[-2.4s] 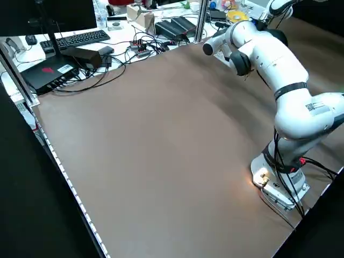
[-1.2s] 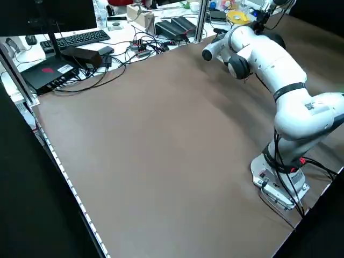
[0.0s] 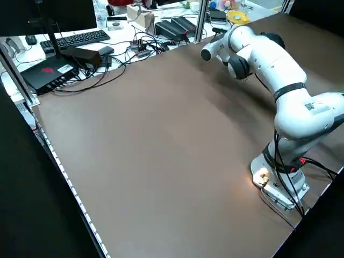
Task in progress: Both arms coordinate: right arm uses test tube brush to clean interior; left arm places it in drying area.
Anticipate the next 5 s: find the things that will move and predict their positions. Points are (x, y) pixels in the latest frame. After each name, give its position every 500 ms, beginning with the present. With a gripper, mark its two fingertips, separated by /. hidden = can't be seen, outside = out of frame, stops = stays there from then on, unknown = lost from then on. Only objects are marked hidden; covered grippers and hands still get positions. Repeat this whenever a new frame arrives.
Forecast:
left gripper: (250, 45)/(247, 42) (253, 39)/(250, 35) (256, 32)/(252, 29) (258, 26)/(255, 23) (259, 25)/(256, 21) (258, 25)/(255, 22) (255, 27)/(251, 23) (248, 29)/(245, 26) (241, 31)/(238, 28) (236, 32)/(233, 29) (232, 33)/(229, 30)

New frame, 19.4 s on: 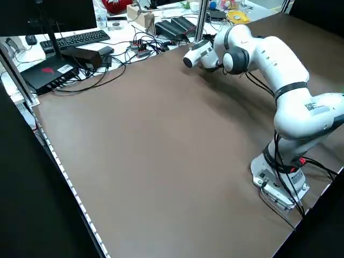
left gripper: (223, 32)/(218, 30) (223, 32)/(218, 30) (223, 33)/(218, 31) (222, 33)/(218, 31) (222, 34)/(217, 32) (224, 36)/(215, 32) (226, 37)/(213, 32) (224, 31)/(211, 26) (221, 19)/(208, 14) (217, 5)/(204, 1) outside

